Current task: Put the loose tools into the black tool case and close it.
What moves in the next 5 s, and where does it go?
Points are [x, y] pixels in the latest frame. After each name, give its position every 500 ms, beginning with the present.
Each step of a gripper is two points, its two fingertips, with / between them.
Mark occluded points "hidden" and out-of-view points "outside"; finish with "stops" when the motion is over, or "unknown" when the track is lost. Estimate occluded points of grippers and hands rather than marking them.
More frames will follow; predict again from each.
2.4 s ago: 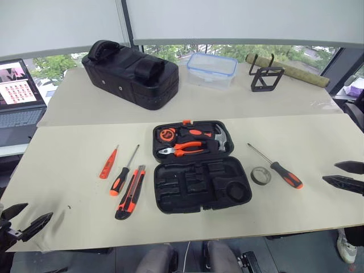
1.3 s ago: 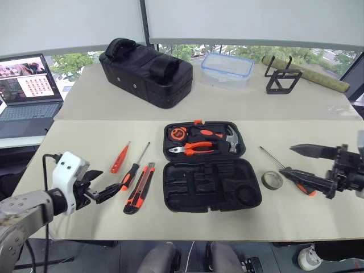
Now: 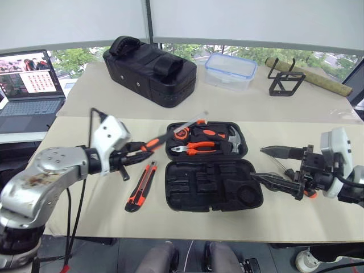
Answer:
black tool case: [212, 168] [211, 167] [210, 165] [209, 164] [212, 165] [208, 164] [206, 163] stops
black and orange screwdriver: [168, 135] [194, 161] [200, 165] [200, 165] [203, 165] [200, 165] [198, 164] stops
black and orange screwdriver: [292, 174] [292, 174] [292, 173] [292, 173] [293, 174] [290, 172] [287, 171] [265, 154] [233, 161] [219, 169] [215, 171]
roll of tape: [274, 181] [274, 181] [274, 180] [274, 180] [275, 181] [272, 179] [269, 178] stops
left gripper: [147, 144]/[154, 152] [170, 161]/[172, 168] [181, 161]/[184, 172] [190, 158]/[191, 162] [199, 162]/[199, 166] [190, 145]/[189, 164] [187, 144]/[186, 172] [184, 148]/[182, 176] [180, 148]/[178, 176] [175, 147]/[175, 174] [174, 145]/[174, 172]
right gripper: [260, 150]/[250, 174] [262, 152]/[251, 175] [262, 154]/[250, 177] [262, 153]/[250, 176] [263, 154]/[250, 177] [298, 170]/[279, 184] [304, 174]/[286, 183] [282, 159]/[273, 168] [250, 159]/[248, 171] [236, 161]/[238, 177] [222, 157]/[218, 171]

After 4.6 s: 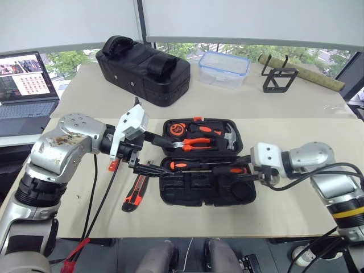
orange voltage tester pen: [117, 156] [117, 156] [117, 156] [120, 155] [122, 154] [115, 156] [133, 159] [176, 167] [185, 175] stops
left gripper: [175, 146]/[174, 173] [174, 145]/[175, 172] [165, 147]/[167, 173] [117, 166]/[129, 184] [78, 162]/[101, 172] [116, 161]/[121, 164] [131, 158]/[134, 163] [168, 163]/[169, 170] [181, 170]/[180, 177] [183, 168]/[183, 178] [185, 155]/[184, 171]
right gripper: [234, 162]/[235, 178] [219, 156]/[214, 169] [212, 163]/[211, 169] [214, 150]/[212, 167] [213, 138]/[210, 165] [207, 141]/[204, 169] [214, 149]/[209, 176] [227, 160]/[221, 188] [231, 162]/[222, 189] [231, 158]/[222, 185] [231, 157]/[221, 183]

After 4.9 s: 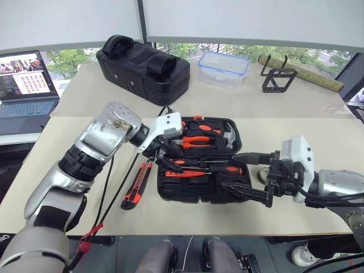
orange and black utility knife: [137, 185] [136, 185] [136, 185] [135, 185] [135, 185] [134, 186] [137, 185] [135, 185] [133, 179] [162, 150] [180, 160]
left gripper: [183, 152]/[183, 171] [192, 167]/[190, 170] [187, 171]/[185, 174] [176, 171]/[175, 174] [183, 169]/[181, 172] [179, 153]/[178, 166] [110, 168]/[124, 183] [119, 178]/[136, 192] [127, 178]/[138, 187] [156, 147]/[157, 160] [172, 156]/[171, 169]
right gripper: [231, 158]/[221, 184] [231, 157]/[221, 183] [232, 157]/[223, 183] [234, 157]/[223, 182] [233, 156]/[223, 181] [229, 154]/[220, 179] [221, 157]/[217, 183] [217, 166]/[214, 194] [219, 168]/[214, 196] [230, 176]/[226, 204] [234, 178]/[228, 206]

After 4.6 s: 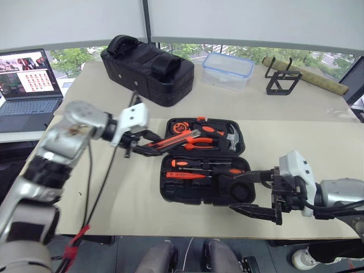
orange and black utility knife: [169, 143] [182, 164] [195, 186] [195, 188] [196, 189] stops
left gripper: [163, 140]/[162, 154] [175, 160]/[174, 173] [187, 180]/[185, 192] [187, 182]/[186, 191] [188, 182]/[187, 189] [190, 181]/[189, 185] [193, 175]/[192, 178] [195, 174]/[193, 177] [191, 180]/[188, 183] [196, 182]/[193, 184] [194, 183]/[192, 187]

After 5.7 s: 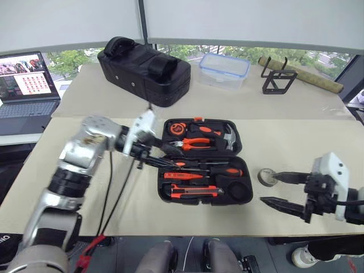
black tool case: [204, 163] [203, 163] [203, 163] [203, 163] [204, 163] [205, 163] [204, 166] [203, 170] [201, 175] stops
black and orange screwdriver: [195, 164] [195, 164] [194, 164] [194, 164] [195, 164] [196, 164] [195, 167] [193, 171] [192, 176] stops
black and orange screwdriver: [213, 171] [213, 171] [212, 171] [212, 171] [214, 171] [215, 172] [214, 174] [213, 178] [212, 184] stops
orange voltage tester pen: [185, 176] [185, 176] [184, 176] [184, 176] [186, 176] [186, 176] [185, 180] [184, 185] [182, 190] stops
orange and black utility knife: [194, 192] [194, 192] [193, 192] [193, 192] [194, 192] [195, 192] [195, 196] [194, 201] [191, 207] stops
roll of tape: [267, 177] [270, 177] [265, 174] [249, 177] [240, 191] [239, 192] [241, 195] [241, 199] [239, 206] stops
left gripper: [184, 154]/[180, 167] [175, 155]/[172, 181] [176, 161]/[174, 192] [178, 162]/[175, 193] [175, 159]/[173, 187] [162, 152]/[165, 173] [155, 166]/[156, 175] [155, 182]/[154, 186] [148, 179]/[150, 183] [154, 146]/[161, 151] [168, 143]/[170, 147]
right gripper: [272, 176]/[260, 198] [271, 177]/[261, 194] [259, 175]/[252, 185] [246, 179]/[243, 184] [243, 182]/[239, 189] [259, 154]/[253, 165] [257, 167]/[254, 171] [252, 180]/[252, 184] [258, 180]/[255, 184] [253, 142]/[245, 150] [236, 137]/[234, 141]

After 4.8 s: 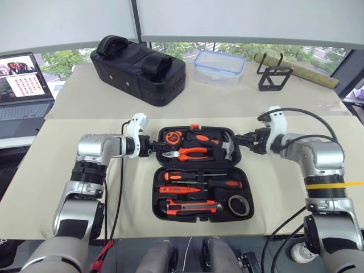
black tool case: [201, 175] [201, 174] [201, 138] [201, 149] [201, 165] [204, 178] [202, 175] [203, 169] stops
black and orange screwdriver: [192, 176] [192, 175] [193, 150] hidden hidden hidden hidden hidden hidden hidden hidden
black and orange screwdriver: [212, 184] [212, 184] [211, 155] hidden hidden hidden hidden hidden hidden hidden hidden
orange voltage tester pen: [181, 190] [181, 189] [183, 161] hidden hidden hidden hidden hidden hidden hidden hidden
orange and black utility knife: [191, 207] [191, 206] [191, 175] hidden hidden hidden hidden hidden hidden hidden hidden
roll of tape: [238, 206] [238, 206] [234, 173] hidden hidden hidden hidden hidden hidden hidden hidden
left gripper: [172, 146]/[175, 149] [161, 139]/[161, 143] [160, 111]/[161, 115] [140, 130]/[144, 139] [116, 153]/[124, 168] [109, 152]/[119, 171] [159, 151]/[159, 157] [180, 165]/[179, 168] [210, 167]/[209, 169] [212, 167]/[210, 169] [213, 167]/[212, 169]
right gripper: [235, 136]/[233, 140] [237, 138]/[236, 142] [239, 106]/[239, 111] [242, 142]/[242, 156] [246, 185]/[245, 211] [244, 224]/[243, 251] [235, 202]/[234, 205] [238, 175]/[237, 178] [233, 185]/[232, 188] [224, 190]/[224, 192] [224, 189]/[224, 192]

